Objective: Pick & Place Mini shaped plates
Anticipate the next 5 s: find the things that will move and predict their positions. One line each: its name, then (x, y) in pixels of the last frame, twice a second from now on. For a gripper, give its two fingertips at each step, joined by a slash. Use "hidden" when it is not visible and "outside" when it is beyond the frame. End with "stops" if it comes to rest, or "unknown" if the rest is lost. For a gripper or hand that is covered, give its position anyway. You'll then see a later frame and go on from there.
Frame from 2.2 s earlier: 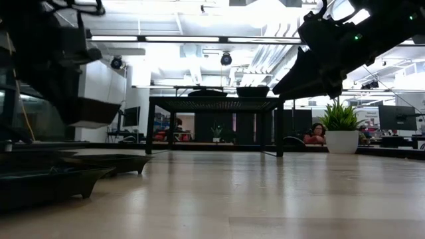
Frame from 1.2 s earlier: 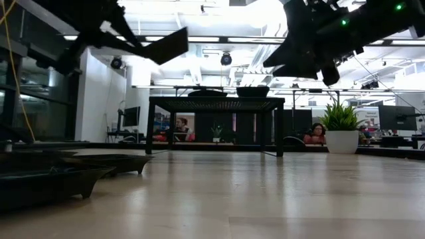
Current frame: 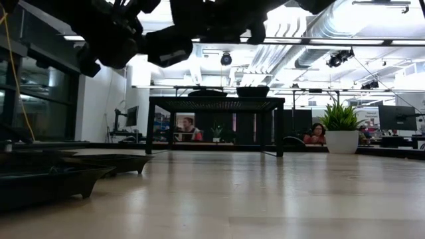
black square bowl: (169, 46) (169, 47) (170, 48) (171, 48) (175, 47) (190, 43) (221, 39) (239, 49) (246, 68) (252, 85) (251, 89)
robot's left gripper: (152, 49)/(152, 49) (152, 50)/(152, 50) (152, 50)/(152, 50) (157, 54)/(155, 55) (159, 48)/(150, 57) (153, 39)/(143, 49) (145, 27)/(138, 40) (145, 32)/(140, 45) (139, 40)/(134, 53) (138, 43)/(132, 56) (138, 44)/(132, 57)
robot's right gripper: (187, 35)/(202, 38) (184, 43)/(198, 46) (189, 44)/(193, 45) (189, 45)/(189, 46) (190, 46)/(190, 46) (203, 46)/(203, 46) (238, 34)/(238, 34) (258, 44)/(258, 44) (266, 63)/(266, 63) (267, 82)/(268, 82) (264, 84)/(266, 85)

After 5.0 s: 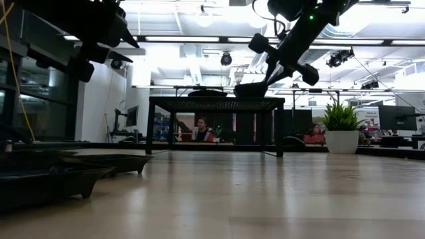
robot's left gripper: (138, 44)/(132, 57) (135, 48)/(130, 60) (132, 65)/(126, 76) (117, 78)/(107, 86) (68, 72)/(46, 71) outside outside outside outside outside outside
robot's right gripper: (264, 85)/(266, 86) (263, 76)/(269, 79) (262, 48)/(268, 51) (267, 43)/(273, 47) (280, 50)/(286, 55) (280, 51)/(285, 56) (276, 52)/(282, 56) (273, 52)/(277, 56) (273, 54)/(276, 57) (275, 58)/(277, 60) (276, 62)/(278, 64)

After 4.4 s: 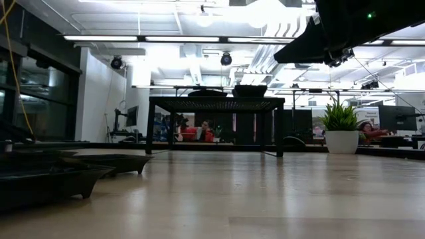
black rounded dish: hidden hidden hidden hidden hidden hidden hidden hidden hidden (97, 56) (147, 44)
robot's left gripper: outside outside outside outside outside outside outside outside outside (96, 60)/(96, 60) (159, 40)/(159, 40)
robot's right gripper: (275, 58)/(277, 60) (276, 60)/(278, 62) (278, 66)/(280, 67) (280, 71)/(282, 72) (280, 72)/(282, 72) (285, 81)/(287, 82) stops

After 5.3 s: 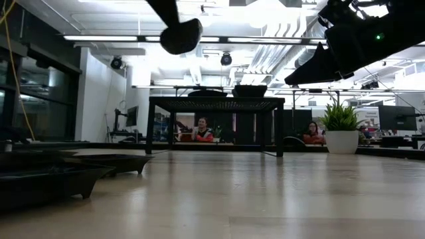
black rounded dish: (181, 37) (199, 55) (207, 69) (209, 78) (206, 80) (204, 81) (205, 83) (207, 87) (207, 92) stops
robot's left gripper: (179, 35)/(179, 35) (202, 54)/(202, 54) (205, 65)/(205, 65) (210, 77)/(210, 77) (210, 76)/(210, 76) (206, 78)/(206, 78) (206, 78)/(208, 79) (206, 77)/(208, 78) (212, 76)/(214, 77) (204, 67)/(204, 68) (155, 40)/(154, 42)
robot's right gripper: (285, 81)/(287, 82) (285, 82)/(287, 82) (285, 82)/(287, 82) (285, 82)/(288, 83) (286, 84)/(288, 84) (286, 84)/(288, 84) (286, 84)/(288, 85) (286, 84)/(288, 85) (287, 85)/(289, 86) (289, 89)/(291, 90) (289, 90)/(290, 91)

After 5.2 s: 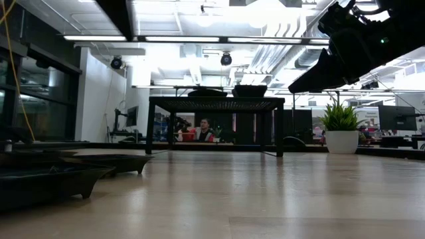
small shallow black plate: hidden hidden hidden hidden hidden hidden hidden hidden hidden (24, 78) (127, 72)
robot's left gripper: (133, 37)/(131, 39) outside outside outside outside outside outside outside outside outside (112, 72)/(112, 72)

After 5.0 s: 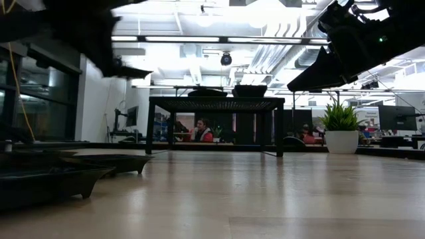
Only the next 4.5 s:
small shallow black plate: (127, 72) (157, 49) (170, 70) (177, 81) (175, 90) (174, 90) (174, 90) (174, 93) stops
robot's left gripper: (112, 72)/(112, 72) (148, 50)/(148, 50) (163, 72)/(163, 72) (171, 82)/(171, 82) (172, 91)/(172, 91) (172, 91)/(172, 91) (172, 91)/(172, 92) (172, 91)/(171, 92) (171, 90)/(167, 93) (160, 71)/(153, 73)

